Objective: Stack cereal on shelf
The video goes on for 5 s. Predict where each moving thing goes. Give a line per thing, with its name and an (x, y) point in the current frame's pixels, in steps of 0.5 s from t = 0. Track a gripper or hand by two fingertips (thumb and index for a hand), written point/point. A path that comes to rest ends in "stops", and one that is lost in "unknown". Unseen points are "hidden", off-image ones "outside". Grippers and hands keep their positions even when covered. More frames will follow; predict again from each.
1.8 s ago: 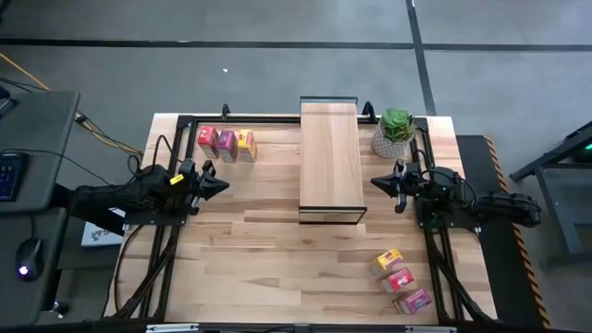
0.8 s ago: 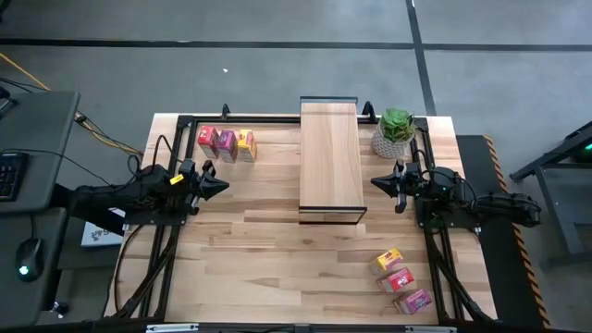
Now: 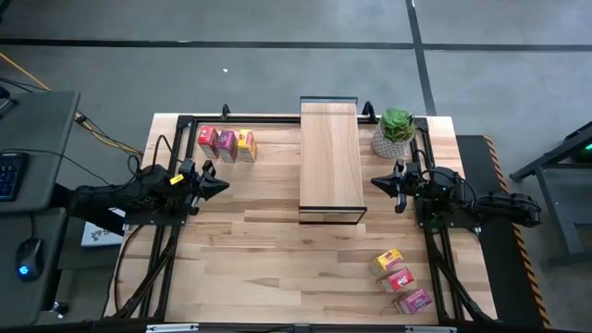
robot's left gripper: (230, 186)/(229, 186) (230, 186)/(229, 186) (230, 186)/(229, 186) (230, 186)/(230, 186) (230, 186)/(230, 186) (230, 186)/(230, 186) (230, 186)/(230, 186) (230, 186)/(230, 186) (229, 184)/(229, 184) (226, 158)/(226, 160) (220, 123)/(234, 132)

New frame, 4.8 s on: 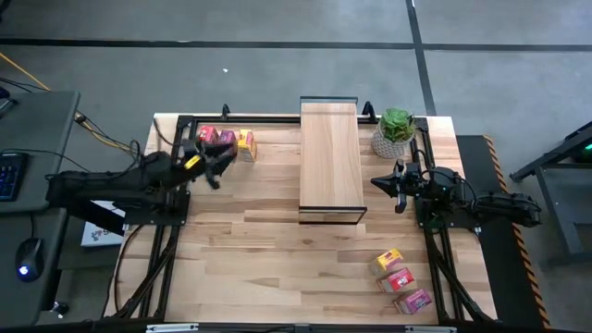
purple cereal box: (228, 146) (228, 146) (228, 146) (228, 146) (228, 146) (227, 145) (225, 139) (233, 105) (304, 113) (311, 102) (311, 106)
robot's left gripper: (233, 142)/(238, 151) (213, 125)/(229, 132) (216, 131)/(231, 137) (220, 135)/(235, 141) (219, 139)/(234, 145) (222, 140)/(231, 143) (218, 134)/(226, 137) (226, 100)/(234, 102) (296, 101)/(303, 108) (303, 96)/(309, 104) (305, 100)/(310, 106)

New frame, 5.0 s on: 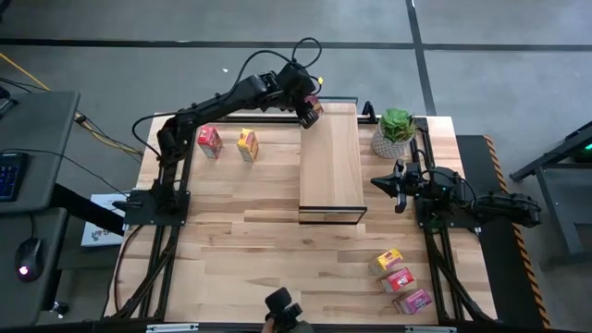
human hand: (272, 319)/(280, 323) (274, 317)/(283, 322) (277, 315)/(285, 321) (279, 314)/(288, 320) (261, 314)/(270, 317) (256, 302)/(265, 305) outside outside outside outside outside
robot's left gripper: (305, 100)/(310, 106) (309, 96)/(314, 104) (311, 93)/(319, 103) (313, 84)/(321, 94) (298, 77)/(303, 82) (289, 75)/(289, 75) (289, 100)/(289, 100) (301, 105)/(301, 105) (310, 116)/(310, 116) (304, 111)/(304, 111) (307, 117)/(307, 117)

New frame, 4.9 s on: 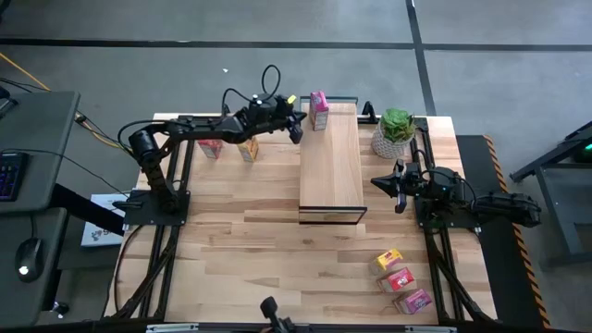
robot's left gripper: (306, 115)/(306, 115) (306, 122)/(306, 122) (311, 120)/(311, 120) (313, 118)/(313, 118) (314, 122)/(314, 122) (317, 118)/(317, 118) (319, 109)/(319, 109) (316, 107)/(316, 107) (317, 107)/(317, 107) (319, 104)/(319, 104) (316, 96)/(316, 96)

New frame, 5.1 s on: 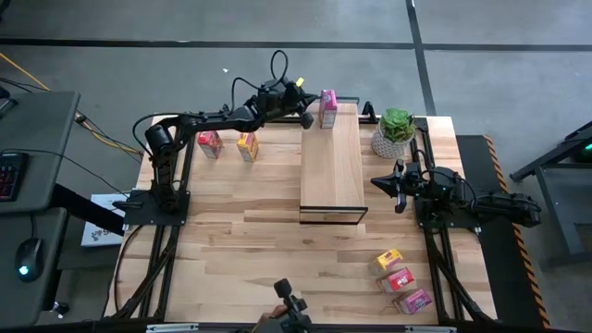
robot's left gripper: (317, 97)/(317, 97) (317, 102)/(317, 102) (316, 107)/(316, 107) (319, 112)/(319, 112) (316, 106)/(316, 106) (292, 118)/(292, 118) (250, 150)/(250, 150) stops
robot's right gripper: (371, 181)/(371, 181) (371, 181)/(371, 181) (371, 181)/(371, 181) (371, 181)/(371, 181) (371, 181)/(371, 180) (371, 181)/(371, 181) (371, 181)/(371, 181) (371, 181)/(371, 181) (373, 173)/(373, 173) (391, 145)/(391, 145) (389, 151)/(387, 140)

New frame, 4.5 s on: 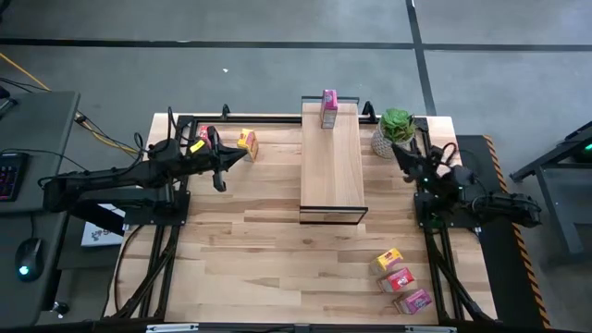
robot's right gripper: (392, 145)/(392, 145) (386, 152)/(384, 140) (357, 195)/(362, 184) (389, 263)/(406, 254) (412, 307)/(434, 303) (401, 311)/(419, 300) (414, 318)/(427, 301) (422, 311)/(429, 290) (415, 309)/(415, 287) (421, 318)/(417, 295) (420, 313)/(415, 292)

